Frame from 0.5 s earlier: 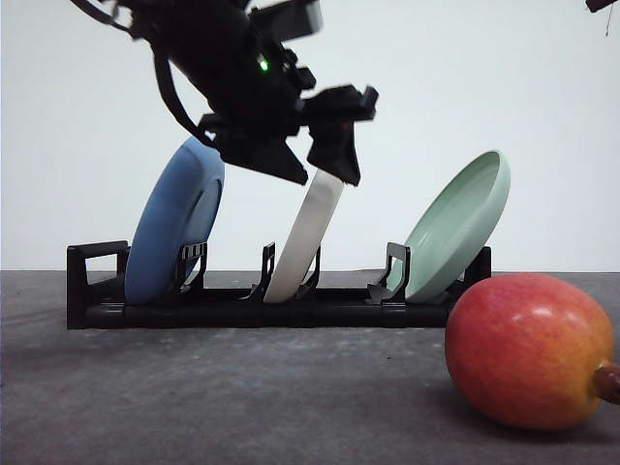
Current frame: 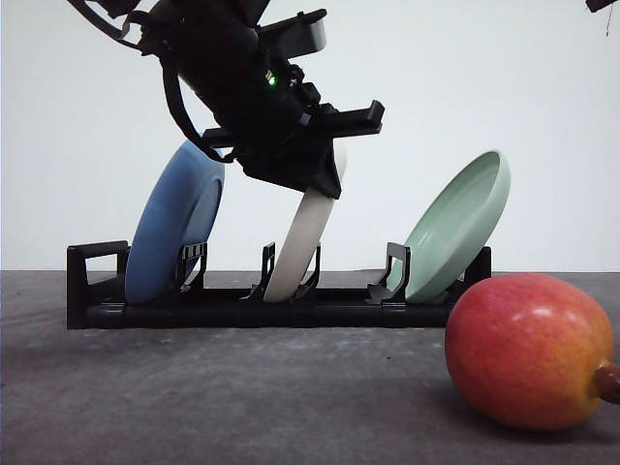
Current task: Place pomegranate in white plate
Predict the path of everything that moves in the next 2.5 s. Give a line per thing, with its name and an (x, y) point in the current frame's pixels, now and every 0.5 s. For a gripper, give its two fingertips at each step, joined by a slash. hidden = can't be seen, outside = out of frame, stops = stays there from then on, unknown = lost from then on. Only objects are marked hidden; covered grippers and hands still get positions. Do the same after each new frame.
white plate: (306, 221) (301, 212) (256, 126) (196, 52) (173, 178) (160, 254)
robot's left gripper: (342, 199)/(343, 199) (340, 174)/(341, 174) (328, 47)/(329, 47) outside (252, 22)/(253, 21) (294, 224)/(294, 224)
robot's right gripper: outside outside outside outside (596, 8)/outside (597, 9)/outside

